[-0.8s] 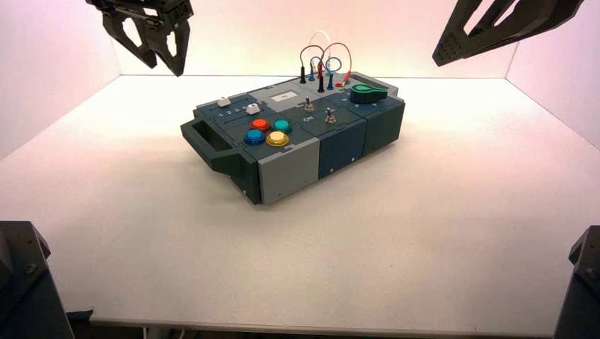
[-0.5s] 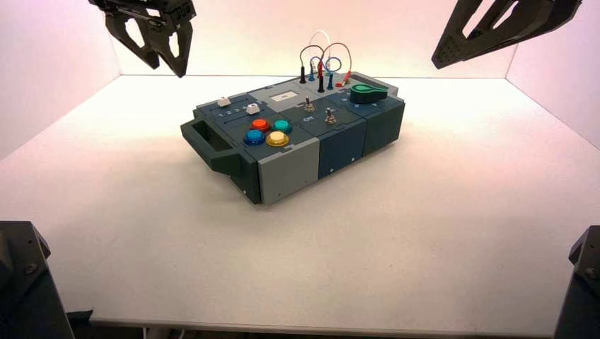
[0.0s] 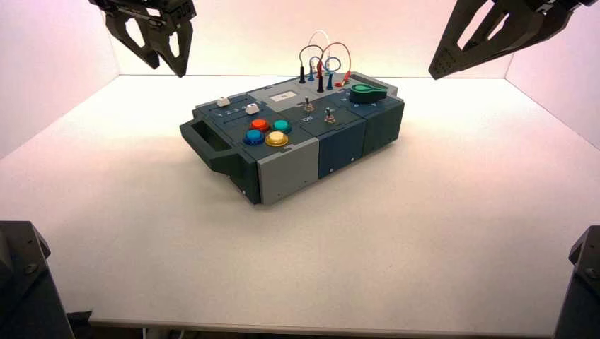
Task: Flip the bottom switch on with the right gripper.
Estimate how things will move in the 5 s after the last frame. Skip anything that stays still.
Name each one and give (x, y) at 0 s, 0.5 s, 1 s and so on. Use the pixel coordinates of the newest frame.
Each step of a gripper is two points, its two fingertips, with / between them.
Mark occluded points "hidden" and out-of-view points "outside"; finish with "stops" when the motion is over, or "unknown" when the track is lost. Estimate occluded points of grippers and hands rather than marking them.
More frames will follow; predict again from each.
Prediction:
robot's left gripper: (135, 53)/(192, 76) (142, 72)/(190, 92) (162, 88)/(195, 106) (176, 106)/(204, 124) (198, 118)/(198, 118) (204, 127)/(204, 127) (211, 124)/(211, 124) (210, 135)/(210, 135) (211, 134)/(211, 134) (211, 133)/(211, 133) (197, 95)/(225, 111)
robot's right gripper: (430, 73)/(490, 58) (403, 40)/(448, 35) (360, 56)/(362, 56) (327, 88)/(328, 88) (326, 92)/(326, 92) (324, 95)/(324, 95) (323, 115)/(323, 115) (324, 114)/(325, 114) (332, 102)/(332, 102) (330, 80)/(330, 80) (314, 38)/(364, 35)

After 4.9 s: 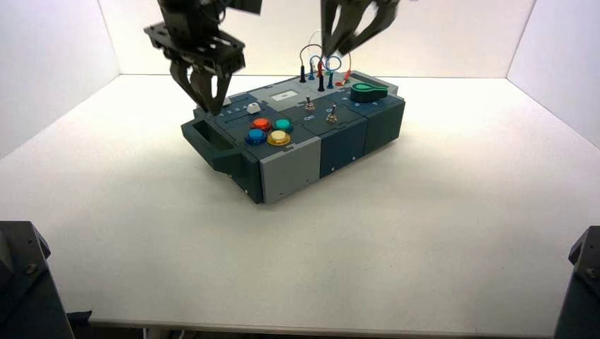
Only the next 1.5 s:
robot's left gripper: (203, 105)/(221, 116) (179, 60)/(229, 85) (150, 39)/(212, 69) (150, 39)/(211, 69)
robot's right gripper: (312, 51)/(353, 48) outside (397, 37)/(463, 27) (424, 31)/(489, 20)

